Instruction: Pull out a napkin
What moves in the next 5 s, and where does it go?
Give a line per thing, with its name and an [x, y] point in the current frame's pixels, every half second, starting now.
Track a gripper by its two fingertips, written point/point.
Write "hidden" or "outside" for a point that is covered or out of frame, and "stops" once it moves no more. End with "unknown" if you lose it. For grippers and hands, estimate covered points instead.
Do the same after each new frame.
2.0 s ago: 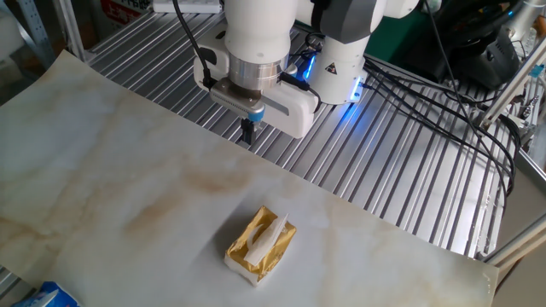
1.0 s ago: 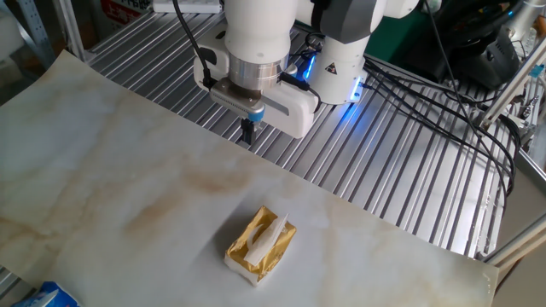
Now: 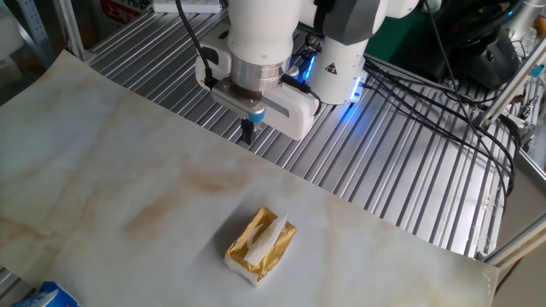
gripper: [248, 141]/[248, 141] [248, 145]/[248, 145] [250, 154]/[250, 154] [259, 166]/[259, 166] [270, 180]/[270, 180] [272, 190]/[272, 190] [285, 201]/[285, 201] [283, 213]/[283, 213] [282, 217]/[282, 217] [280, 221]/[280, 221] [279, 226]/[279, 226]

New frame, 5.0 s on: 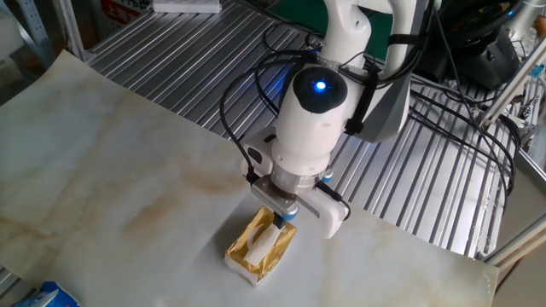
gripper: [279, 225]/[279, 225] [278, 229]/[278, 229] [277, 231]/[277, 231] [277, 231]/[277, 231] [277, 231]/[277, 231] [277, 231]/[277, 231] [258, 219]/[292, 245] stops

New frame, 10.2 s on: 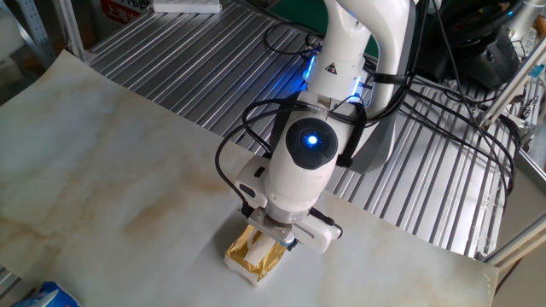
white paper napkin: [266, 240] [266, 240] [266, 240] [264, 240] [263, 241] [262, 241] [261, 240] [263, 238] [263, 232] [266, 226] [268, 220]
gripper: [254, 225]/[288, 247] [254, 225]/[288, 246] [254, 225]/[288, 247] [254, 225]/[288, 247] [254, 225]/[288, 247] [270, 235]/[270, 235] [268, 229]/[268, 229] [267, 220]/[267, 220] [274, 215]/[274, 215] [274, 210]/[274, 210] [273, 202]/[273, 202]

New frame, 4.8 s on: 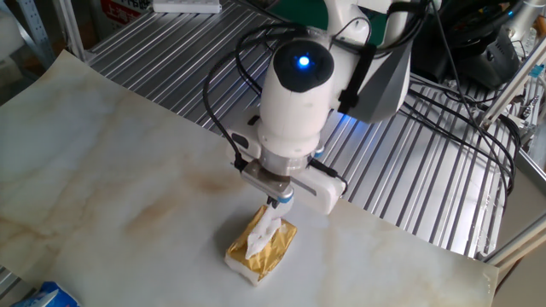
white paper napkin: [268, 222] [268, 218] [260, 216] [257, 208] [245, 202] [233, 203] [216, 200] [201, 198] [182, 196] [176, 194] [173, 192]
gripper: [273, 204]/[273, 204] [270, 197]/[270, 197] [267, 192]/[267, 192] [263, 181]/[263, 181] [251, 173]/[251, 173] [236, 171]/[236, 171] [216, 170]/[216, 170] [195, 168]/[195, 168] [179, 168]/[179, 168] [177, 167]/[177, 167] [174, 166]/[174, 166]

